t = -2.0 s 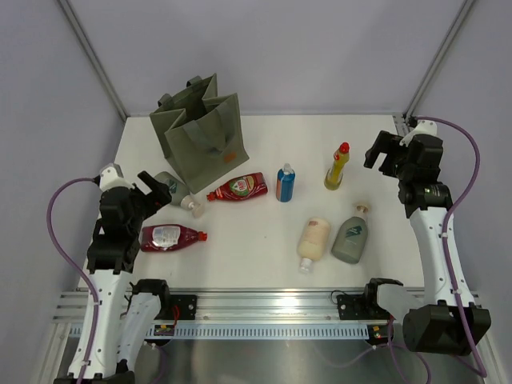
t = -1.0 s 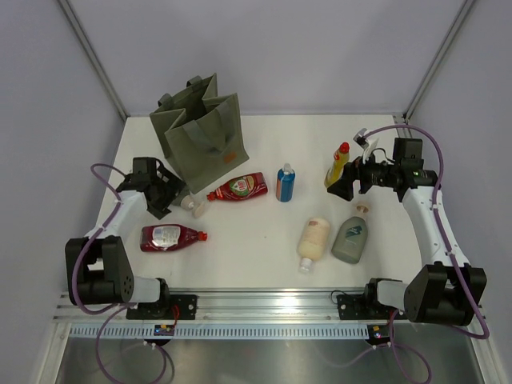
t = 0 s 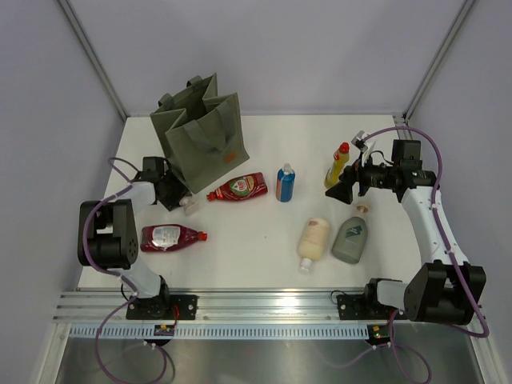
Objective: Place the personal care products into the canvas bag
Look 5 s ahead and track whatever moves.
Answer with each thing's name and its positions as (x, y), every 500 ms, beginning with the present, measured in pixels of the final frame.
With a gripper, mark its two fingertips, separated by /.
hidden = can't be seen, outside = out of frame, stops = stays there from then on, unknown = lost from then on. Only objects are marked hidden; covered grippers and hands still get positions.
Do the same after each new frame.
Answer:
grey-green pump bottle: (173, 189) (166, 194) (162, 186) (157, 159) (173, 125) (185, 107) (192, 115) (199, 124) (205, 130) hidden (202, 134)
robot's left gripper: (181, 203)/(189, 195) (166, 211)/(176, 202) (152, 199)/(164, 192) (147, 177)/(159, 170) (152, 141)/(163, 133) (174, 113)/(186, 107) (173, 127)/(186, 122) (188, 130)/(201, 127) (199, 131)/(213, 129) (194, 114)/(214, 111) (164, 112)/(193, 110)
robot's right gripper: (326, 192)/(339, 177) (326, 193)/(338, 179) (326, 194)/(338, 180) (326, 195)/(338, 181) (326, 196)/(337, 182) (326, 198)/(337, 184) (325, 200)/(336, 186) (325, 201)/(335, 188) (326, 202)/(335, 188) (323, 203)/(332, 187) (284, 190)/(301, 173)

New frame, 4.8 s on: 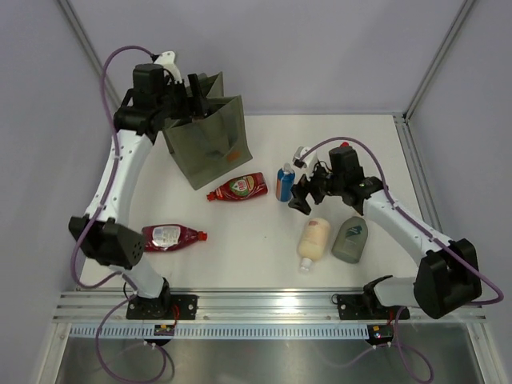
blue and orange bottle: (285, 183) (285, 183) (285, 183) (271, 138) (215, 101) (194, 98) (195, 99) (203, 111) hidden hidden hidden
robot's left gripper: (183, 106)/(207, 104) (156, 146)/(185, 142) (155, 173)/(182, 166) (154, 179)/(181, 172) (150, 184)/(177, 177) (150, 189)/(177, 182) (150, 193)/(177, 185) (149, 195)/(176, 187) (151, 198)/(178, 191) (155, 200)/(182, 194) (157, 203)/(183, 196)
robot's right gripper: (290, 203)/(302, 182) (277, 188)/(295, 173) (278, 178)/(290, 170) (267, 153)/(278, 142) (210, 89)/(220, 72) (183, 96)/(195, 81) (190, 97)/(203, 83) (203, 122)/(213, 107) (197, 137)/(206, 118) (211, 129)/(217, 105) (208, 148)/(201, 120)

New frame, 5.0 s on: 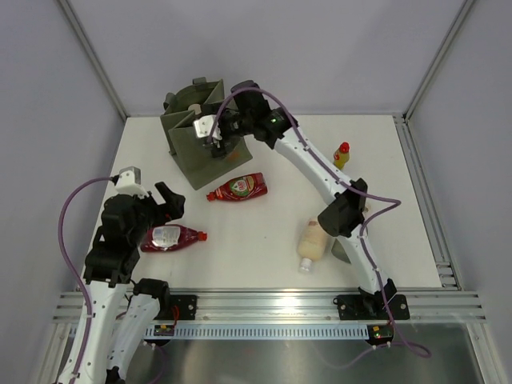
red dish soap bottle: (239, 188) (239, 188) (239, 188) (239, 188) (239, 188) (239, 186) (239, 188) (248, 189) (250, 190) (246, 195) (242, 198)
robot's left gripper: (157, 203)/(183, 196) (157, 205)/(183, 198) (159, 205)/(185, 198) (214, 210)/(236, 220) (238, 185)/(254, 205) (240, 176)/(252, 197) (246, 179)/(252, 186) (254, 182)/(261, 189) (249, 181)/(262, 194) (247, 186)/(254, 192) (249, 201)/(255, 207)
robot's right gripper: (207, 148)/(200, 120) (211, 139)/(211, 139) (209, 135)/(209, 135) (232, 136)/(235, 108) (310, 176)/(318, 160) (324, 183)/(332, 169) (326, 184)/(333, 169) (327, 185)/(333, 170) stops

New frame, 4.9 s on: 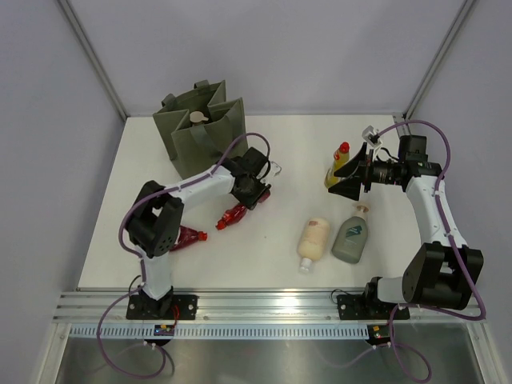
red dish soap bottle: (244, 207) (231, 140) (202, 79) (198, 107) hidden hidden hidden hidden hidden hidden hidden
yellow dish soap bottle: (337, 167) (337, 167) (337, 167) (337, 167) (337, 167) (337, 167) (337, 167) (336, 167) (328, 168) (300, 125) (229, 85)
robot's left gripper: (247, 201)/(253, 206) (244, 142)/(251, 145) (195, 58)/(205, 59) (196, 102)/(204, 102) (188, 107)/(204, 109) (181, 95)/(206, 98) (159, 125)/(189, 127) (159, 179)/(186, 173) (159, 191)/(184, 183) (160, 196)/(185, 188) (160, 198)/(184, 190)
robot's right gripper: (329, 189)/(334, 173) (329, 189)/(334, 174) (329, 189)/(335, 174) (329, 190)/(334, 175) (329, 190)/(335, 176) (338, 173)/(355, 163) (324, 174)/(348, 169) (334, 156)/(352, 158) (330, 159)/(341, 158) (301, 117)/(310, 110) (226, 71)/(234, 58)

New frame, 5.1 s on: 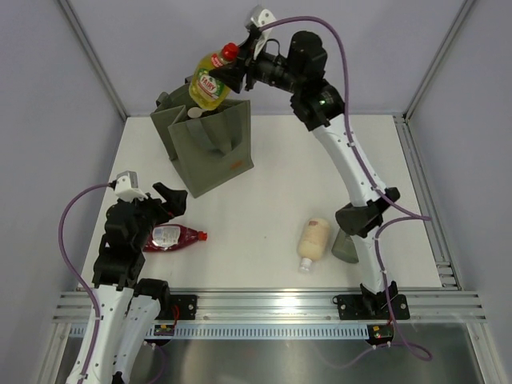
yellow dish soap bottle: (212, 78) (209, 101) (204, 124) (200, 136) stops
dark red dish soap bottle: (171, 238) (171, 238) (171, 238) (171, 238) (173, 236) (174, 217) (177, 204) (182, 193) (198, 204) (234, 231) (251, 241)
robot's left gripper: (160, 199)/(185, 191) (163, 200)/(186, 191) (170, 225)/(185, 203) (173, 243)/(185, 217) (180, 248)/(192, 224) (193, 227)/(197, 220) (179, 215)/(185, 210) (166, 194)/(174, 190) (172, 193)/(179, 190) (196, 195)/(196, 195) (187, 211)/(209, 210)
robot's right gripper: (210, 71)/(218, 58) (200, 90)/(208, 79) (203, 109)/(218, 91) (200, 102)/(215, 78) (254, 156)/(257, 133) (286, 190)/(290, 173) (298, 184)/(301, 167) (301, 183)/(305, 166) (302, 183)/(305, 166) (275, 206)/(278, 190) (256, 241)/(254, 215)

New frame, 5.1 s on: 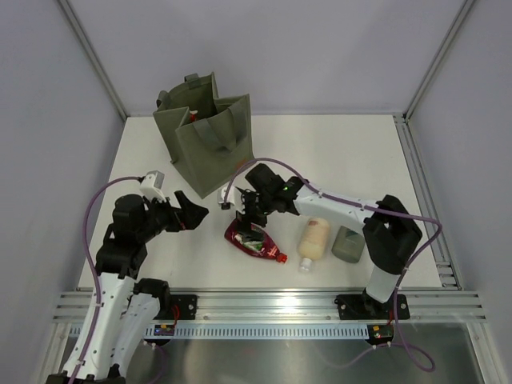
dark red dish soap bottle: (254, 242) (257, 246) (261, 224) (272, 220) (236, 101) (201, 83) (191, 86) hidden hidden hidden hidden
cream bottle with white cap: (313, 243) (313, 243) (313, 243) (324, 246) (317, 244) (311, 243) (316, 245) (317, 245) (310, 243) (319, 245) (322, 246)
robot's left gripper: (185, 210)/(207, 209) (177, 212)/(201, 210) (177, 214)/(200, 211) (180, 214)/(202, 213) (181, 213)/(204, 213) (183, 213)/(205, 214) (184, 213)/(206, 214) (182, 212)/(204, 212) (206, 214)/(226, 214) (288, 226)/(311, 237) (311, 237)/(336, 248)
robot's right gripper: (244, 241)/(243, 215) (249, 252)/(258, 227) (250, 232)/(253, 225) (266, 231)/(269, 225) (230, 109)/(235, 96) (191, 85)/(200, 76) (182, 98)/(190, 90) (190, 109)/(208, 89) (211, 101)/(225, 76) (343, 157)/(361, 155) (349, 168)/(366, 166)

